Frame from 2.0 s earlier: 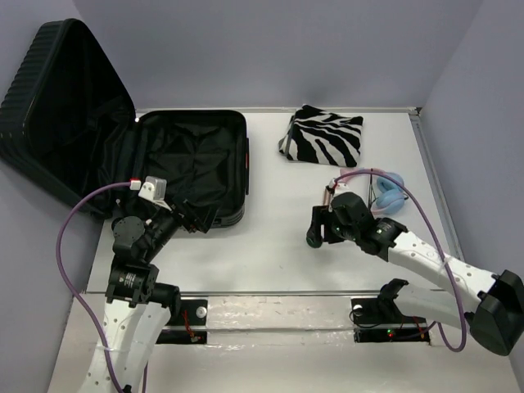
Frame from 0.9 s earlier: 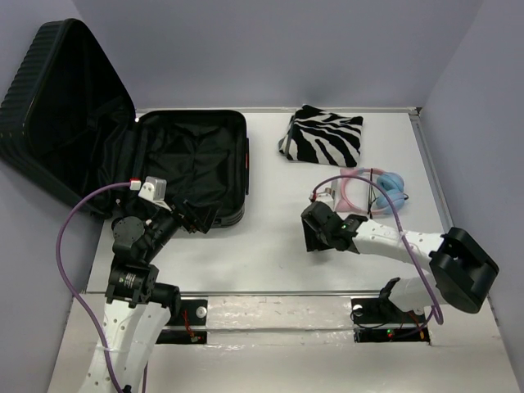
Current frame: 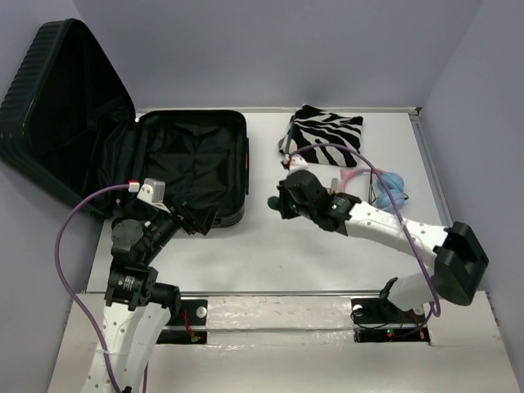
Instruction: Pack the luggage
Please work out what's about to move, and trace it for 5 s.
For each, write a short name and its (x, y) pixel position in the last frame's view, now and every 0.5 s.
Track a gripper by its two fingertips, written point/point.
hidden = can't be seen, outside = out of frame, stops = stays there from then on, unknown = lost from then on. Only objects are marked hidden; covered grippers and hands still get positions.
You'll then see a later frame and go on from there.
small green disc: (274, 202) (200, 170) stops
copper lipstick tube: hidden hidden (327, 199) (327, 199) (322, 195) hidden (222, 174) (200, 170) stops
slim gray tube: (333, 196) (333, 196) (333, 196) (333, 196) (333, 196) (333, 196) (333, 196) (333, 196) (333, 196) (323, 192) (228, 181)
robot's right gripper: (278, 205)/(278, 205) (231, 175)/(245, 171) (335, 194)/(343, 195) (327, 195)/(334, 195) (320, 193)/(326, 193) (313, 195)/(318, 194) (230, 167)/(240, 165) (299, 176)/(309, 177) (329, 200)/(339, 202) (326, 198)/(329, 198) (230, 166)/(245, 162)

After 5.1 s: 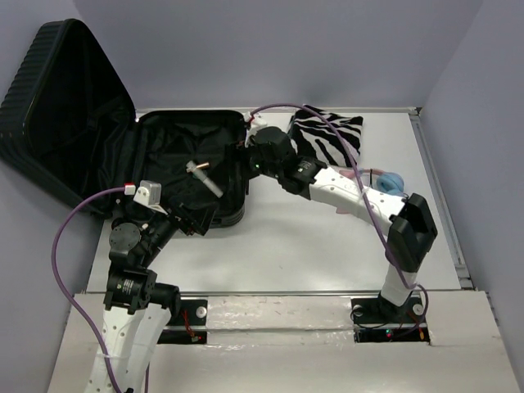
slim gray tube: (205, 179) hidden hidden hidden hidden hidden hidden hidden hidden (187, 210) (187, 210)
pink and blue cat-ear headphones: (373, 192) (373, 192) (372, 185) (371, 174) (216, 145) (183, 169) stops
folded zebra-print cloth: (323, 138) (323, 138) (323, 138) (323, 138) (323, 138) (323, 138) (323, 138) (321, 137) (325, 158) (331, 186) (330, 186)
robot's left gripper: (195, 194)/(217, 201) (196, 195)/(218, 203) (197, 196)/(219, 204) (197, 195)/(218, 203) (192, 195)/(214, 201) (189, 195)/(212, 200) (189, 195)/(212, 200) (190, 195)/(213, 199) (211, 189)/(231, 192) (284, 182)/(312, 187) (285, 168)/(310, 173)
robot's right gripper: (220, 168)/(240, 161) (338, 185)/(359, 189) (345, 197)/(347, 197) (337, 168)/(338, 168) (195, 152)/(198, 151) (216, 158)/(238, 148) (360, 137)/(380, 150) (340, 151)/(348, 160) (342, 178)/(343, 179) (339, 204)/(352, 216) (345, 204)/(361, 218)

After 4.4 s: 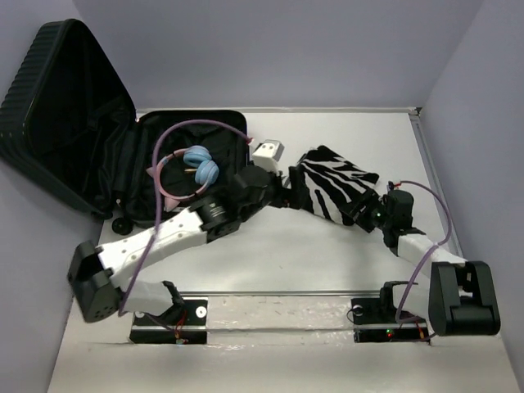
black hard-shell suitcase: (117, 135) (117, 135) (117, 135) (117, 135) (117, 135) (117, 135) (117, 135) (117, 135) (117, 135) (119, 135) (156, 139)
folded zebra-print cloth: (331, 186) (330, 186) (330, 186) (329, 186) (310, 160) (290, 134) (223, 161) (195, 174) (195, 174) (195, 173) (203, 172)
robot's left gripper: (280, 183)/(307, 189) (287, 171)/(312, 177) (285, 172)/(308, 176) (302, 175)/(313, 176) (304, 180)/(306, 180) (281, 121)/(283, 121) (155, 149)/(179, 135) (111, 173)/(139, 155) (68, 211)/(89, 188) (54, 192)/(64, 182) (107, 167)/(109, 166)
robot's right gripper: (339, 206)/(348, 215) (344, 204)/(360, 218) (345, 202)/(361, 216) (345, 200)/(351, 205) (344, 194)/(345, 195) (310, 145)/(311, 146) (210, 160)/(229, 159) (227, 156)/(248, 152) (256, 178)/(275, 168) (266, 206)/(283, 196) (272, 201)/(284, 198)

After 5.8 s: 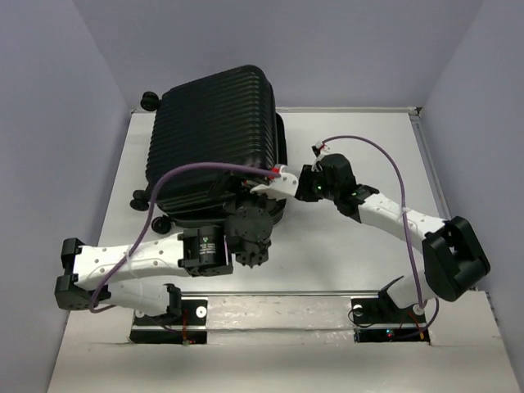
black hard-shell suitcase: (216, 150) (222, 158) (226, 160) (228, 162) (226, 159) (232, 162) (233, 162) (233, 162) (233, 162) (235, 167) (235, 171)
robot's left gripper: (222, 165)/(256, 177) (175, 121)/(177, 120) (128, 166)/(128, 166) (155, 186)/(155, 186) (175, 190)/(175, 190) (215, 201)/(215, 201) (172, 116)/(195, 107) (150, 110)/(166, 101) (150, 110)/(165, 101) (174, 147)/(185, 139) (162, 173)/(177, 162)
robot's right gripper: (290, 190)/(292, 190) (309, 188)/(309, 188) (312, 186)/(312, 186) (296, 179)/(296, 179) (288, 162)/(289, 162) (296, 116)/(308, 116) (313, 165)/(313, 165) (307, 205)/(307, 205) (296, 204)/(296, 204) (295, 195)/(295, 195) (307, 169)/(307, 169)

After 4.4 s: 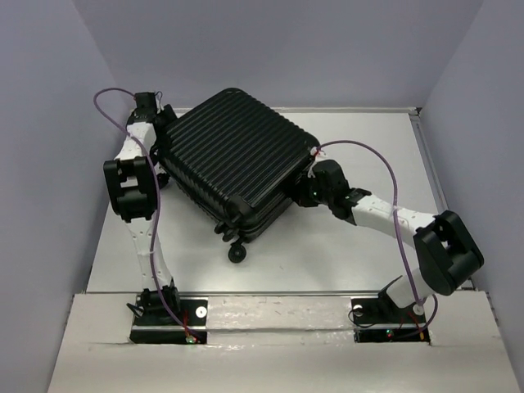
robot's left gripper: (174, 140)/(187, 132) (168, 176)/(181, 167) (161, 126)/(184, 114) (255, 194)/(279, 197) (292, 220)/(316, 225) (296, 216)/(313, 218) (296, 215)/(312, 216) (295, 214)/(310, 214) stops
robot's right gripper: (291, 196)/(291, 196) (309, 175)/(309, 175) (295, 156)/(312, 157) (320, 181)/(321, 180) (309, 223)/(313, 222) (302, 234)/(307, 231) (290, 234)/(298, 230) (285, 232)/(290, 230) (283, 228)/(286, 226) (300, 225)/(305, 224) (284, 235)/(290, 235)

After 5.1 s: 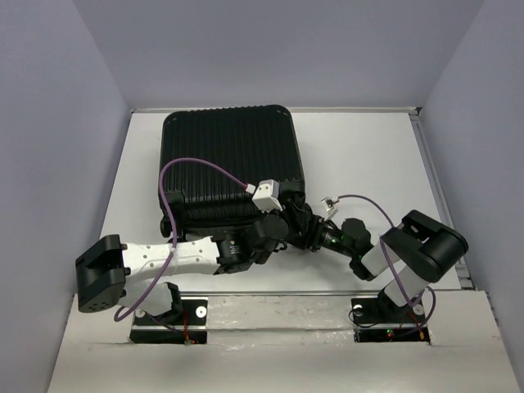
robot's right gripper: (282, 237)/(287, 237) (282, 231)/(287, 231) (283, 221)/(290, 221) (281, 220)/(284, 220) (281, 220)/(282, 220) (289, 224)/(289, 224) (294, 218)/(304, 214) (286, 225)/(292, 222) (277, 234)/(282, 227) (282, 233)/(288, 227) (277, 233)/(284, 228)

